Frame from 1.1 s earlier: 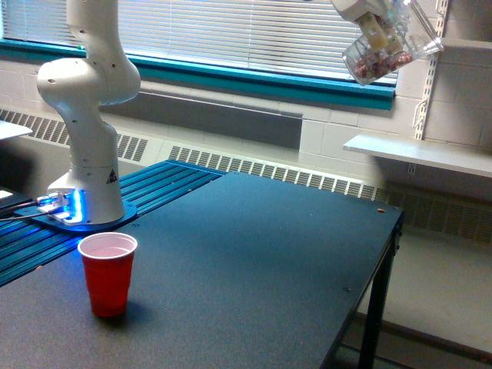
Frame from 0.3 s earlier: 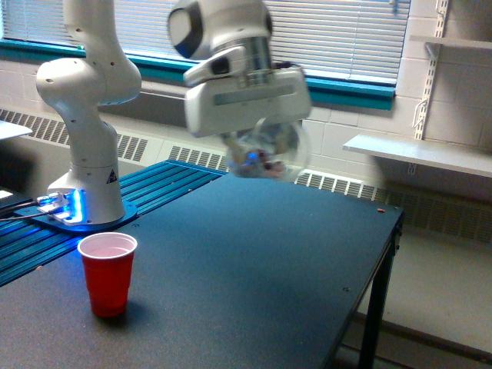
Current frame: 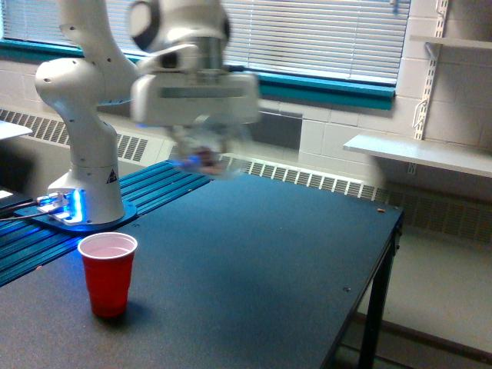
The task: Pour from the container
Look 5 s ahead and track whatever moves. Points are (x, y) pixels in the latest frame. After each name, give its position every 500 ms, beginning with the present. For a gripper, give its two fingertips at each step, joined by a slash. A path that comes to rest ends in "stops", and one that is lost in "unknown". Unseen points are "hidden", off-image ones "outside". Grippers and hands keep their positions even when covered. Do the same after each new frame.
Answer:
clear plastic container: (209, 148) (128, 145) (101, 188) (86, 191) (89, 192) (96, 194) (101, 194) (108, 195) (116, 198) (124, 201) (129, 204)
wrapped peppermint candy: (213, 166) (131, 164) (105, 198) (88, 202) (79, 224) (60, 268) (41, 280) stops
wrapped peppermint candy: (208, 162) (125, 160) (103, 190) (89, 196) (81, 217) (65, 266) (44, 289) stops
wrapped peppermint candy: (214, 161) (138, 160) (114, 197) (96, 200) (90, 209) (85, 254) (87, 294) stops
wrapped peppermint candy: (204, 158) (129, 154) (110, 189) (97, 189) (98, 192) (103, 196) (107, 194) (114, 196) (122, 201) (124, 210) (118, 253)
wrapped peppermint candy: (199, 159) (123, 155) (112, 184) (100, 185) (102, 187) (107, 191) (112, 193) (118, 195) (126, 200) (130, 209) (130, 250)
wrapped peppermint candy: (206, 153) (136, 149) (117, 184) (104, 183) (106, 184) (112, 187) (117, 187) (124, 189) (131, 193) (137, 199) (141, 244)
gripper: (209, 156)/(213, 156) (131, 152)/(136, 151) (109, 186)/(114, 186) (91, 184)/(95, 184) (97, 184)/(101, 185) (109, 192)/(113, 193) (112, 191)/(115, 192) (116, 186)/(120, 187) (127, 192)/(131, 193) (135, 196)/(138, 197) (142, 199)/(145, 200)

